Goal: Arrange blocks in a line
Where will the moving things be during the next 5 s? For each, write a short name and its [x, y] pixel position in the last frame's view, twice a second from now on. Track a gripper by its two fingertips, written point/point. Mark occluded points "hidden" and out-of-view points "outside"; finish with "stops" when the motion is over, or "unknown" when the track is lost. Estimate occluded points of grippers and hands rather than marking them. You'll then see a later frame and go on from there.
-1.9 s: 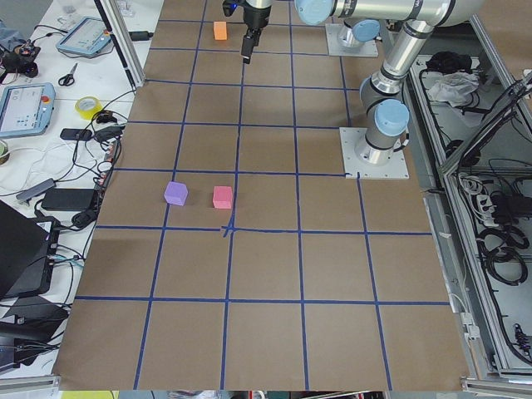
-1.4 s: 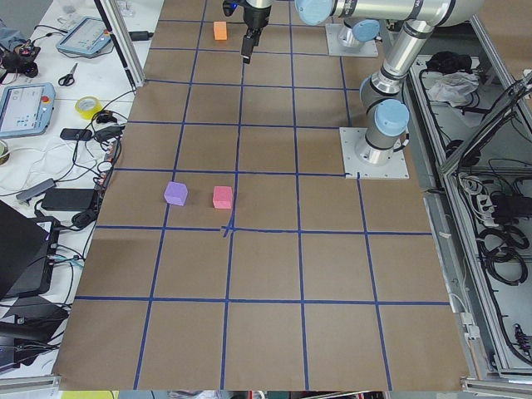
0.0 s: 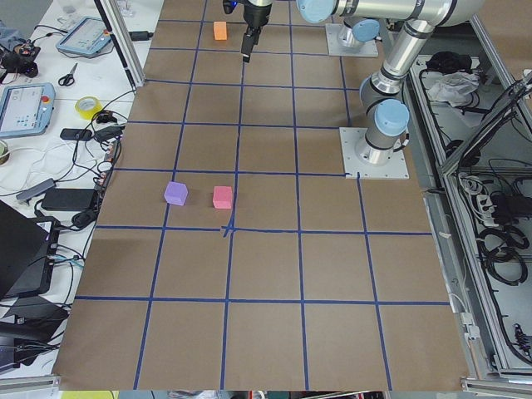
orange block: [220, 31] [220, 31] [220, 31] [220, 31] [220, 31] [220, 31] [220, 31] [220, 31] [219, 31] [216, 31] [215, 47]
robot's left gripper: [246, 63]/[253, 46] [245, 63]/[253, 47] [244, 64]/[253, 48] [243, 64]/[252, 48] [243, 63]/[252, 47] [244, 61]/[250, 44] [246, 60]/[249, 42] [251, 60]/[254, 42] [257, 63]/[260, 47] stops
robot's right gripper: outside outside outside outside [223, 13]/[218, 2] [218, 22]/[215, 11] [218, 27]/[215, 17] [219, 34]/[216, 25] [219, 37]/[217, 30] [214, 35]/[213, 28] [210, 53]/[212, 46]

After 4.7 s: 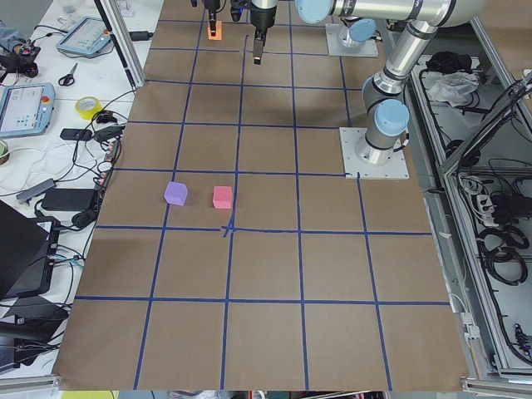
orange block: [214, 31] [216, 56] [217, 75] [218, 81] [219, 87] [219, 87] stops
robot's left gripper: [257, 65]/[260, 48] [257, 65]/[260, 48] [257, 65]/[260, 48] [257, 65]/[260, 48] [256, 64]/[259, 47] [253, 69]/[256, 52] [243, 72]/[245, 54] [227, 80]/[230, 63] [216, 88]/[219, 72] [213, 95]/[216, 79] [208, 97]/[211, 85]
robot's right gripper: [212, 39]/[212, 33] [211, 61]/[213, 54] [213, 83]/[216, 76] [215, 92]/[218, 84] [215, 93]/[219, 83] [214, 81]/[218, 70] [216, 37]/[218, 26] outside outside outside outside

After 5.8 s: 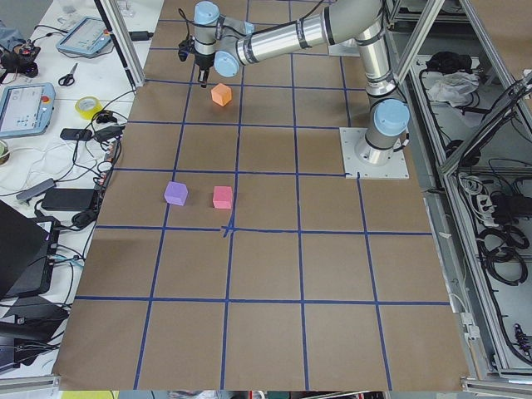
orange block: [221, 95] [221, 95] [221, 95] [222, 96] [222, 96] [222, 98] [249, 129] [281, 156] [322, 177] [332, 183] [332, 183]
robot's left gripper: [203, 88]/[203, 88] [207, 87]/[207, 84] [217, 95]/[209, 82] [223, 102]/[213, 90] [221, 103]/[215, 95] [217, 101]/[213, 93] [206, 109]/[205, 101] [193, 133]/[193, 133] [192, 141]/[192, 141] [202, 142]/[202, 142] [243, 166]/[244, 157]

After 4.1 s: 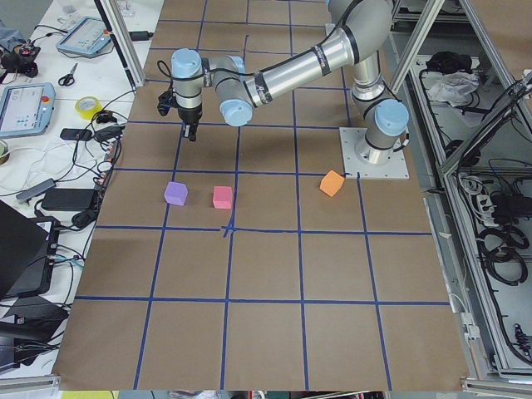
robot's left gripper: [193, 141]/[193, 141] [211, 144]/[211, 144] [254, 177]/[254, 163] [285, 193]/[282, 178] [303, 194]/[297, 180] [319, 203]/[306, 185] [324, 200]/[310, 182] [329, 194]/[313, 177] [332, 192]/[316, 175] stops

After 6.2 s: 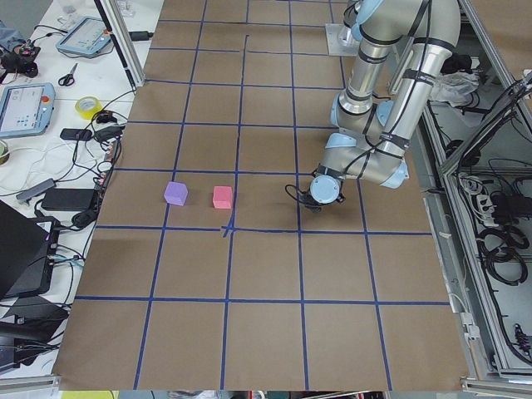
robot's left gripper: [337, 193]/[321, 177] [339, 191]/[323, 174] [338, 192]/[322, 176] [337, 193]/[322, 177] [337, 194]/[322, 178] [337, 193]/[322, 178] [336, 193]/[322, 177] [333, 184]/[324, 174] [331, 190]/[324, 180] [320, 204]/[314, 192] [259, 195]/[259, 184]

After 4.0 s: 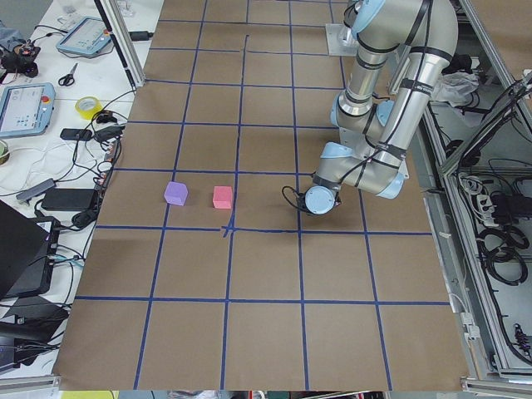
orange block: hidden hidden [244, 189] [228, 185] [196, 179] [183, 181] [184, 188] [188, 192] [193, 194] [197, 195] [201, 196]
robot's left gripper: [331, 189]/[324, 180] [321, 204]/[315, 192] [260, 195]/[260, 184] [216, 188]/[222, 179] [181, 176]/[189, 169] [171, 179]/[179, 171] [175, 189]/[181, 180] [179, 193]/[184, 183] [185, 195]/[190, 185] [189, 196]/[194, 187] [191, 197]/[195, 187]

